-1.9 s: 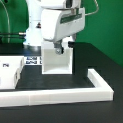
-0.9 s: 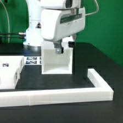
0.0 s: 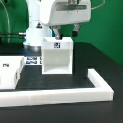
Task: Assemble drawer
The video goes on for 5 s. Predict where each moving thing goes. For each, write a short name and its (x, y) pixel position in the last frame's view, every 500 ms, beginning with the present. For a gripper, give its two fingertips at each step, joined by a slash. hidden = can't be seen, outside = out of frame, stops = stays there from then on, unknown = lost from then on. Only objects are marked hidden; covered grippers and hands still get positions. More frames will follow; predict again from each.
white drawer housing: (57, 55) (57, 55) (57, 55) (57, 55) (55, 55) (54, 55) (55, 58) (58, 64) (59, 70) (60, 68) (65, 67)
gripper: (61, 39)/(74, 36) (59, 36)/(76, 35) (60, 37)/(77, 36) (59, 44)/(76, 43) (64, 44)/(72, 43) (67, 44)/(68, 44) (69, 45)/(70, 45) (73, 51)/(74, 50) (76, 56)/(77, 56) (77, 55)/(79, 55) (82, 55)/(84, 55)

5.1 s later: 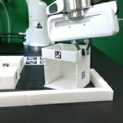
white drawer housing: (67, 66) (73, 66) (76, 66) (81, 68) (83, 70) stops
gripper: (83, 55)/(84, 55) (83, 55)/(84, 55) (82, 55)/(83, 55) (84, 59)/(85, 59) (87, 62)/(88, 62) (86, 61)/(90, 62) (83, 57)/(94, 58) (72, 39)/(85, 36) (59, 40)/(79, 37) (32, 43)/(54, 40) (22, 47)/(45, 45)

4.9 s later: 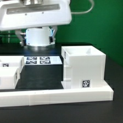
white drawer with knob: (2, 78) (2, 78) (2, 78) (2, 78) (2, 78) (2, 78) (2, 78) (2, 77) (2, 77) (4, 74) (9, 74)
gripper: (27, 45)/(49, 43) (11, 57)/(33, 56) (12, 57)/(34, 56) (9, 65)/(30, 64) (8, 76)/(28, 76) (6, 79)/(26, 79) (13, 79)/(21, 79) (16, 79)/(17, 79) (16, 79)/(17, 79) (19, 74)/(21, 74) (22, 74)/(24, 73)

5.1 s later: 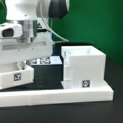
white drawer with knob: (10, 75) (13, 76) (21, 77) (26, 77) (34, 79) (45, 81) (48, 82) (48, 82) (48, 82) (45, 82) (34, 82)
gripper: (23, 74)/(24, 73) (21, 74)/(22, 74) (24, 74)/(25, 74) (28, 75)/(28, 74) (30, 76)/(30, 75) (41, 78)/(41, 77) (43, 79)/(43, 78) (43, 79)/(43, 78) (42, 79)/(42, 78) (40, 78)/(40, 78) (30, 79)/(30, 78)

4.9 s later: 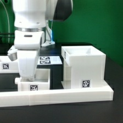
white drawer with knob: (34, 82) (35, 81) (41, 81) (47, 81) (52, 82) (52, 82) (52, 83) (55, 83) (58, 83) (59, 83) (59, 83)
gripper: (32, 79)/(32, 78) (33, 78)/(33, 78) (38, 78)/(38, 78) (41, 79)/(41, 78) (45, 80)/(45, 79) (45, 79)/(45, 79) (46, 80)/(46, 80) (48, 81)/(48, 81) (51, 81)/(50, 81) (52, 82)/(51, 80) (52, 74)/(50, 67)

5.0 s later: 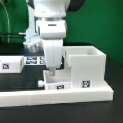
white drawer with knob: (59, 83) (59, 83) (59, 83) (61, 83) (70, 82) (79, 81) (81, 81) stops
gripper: (52, 74)/(50, 67) (41, 65)/(40, 57) (34, 76)/(33, 66) (24, 81)/(25, 71) (39, 83)/(39, 73) (55, 82)/(55, 71) (51, 80)/(53, 69) (34, 68)/(38, 58) (32, 68)/(37, 58) (17, 59)/(31, 52) (14, 57)/(31, 51)

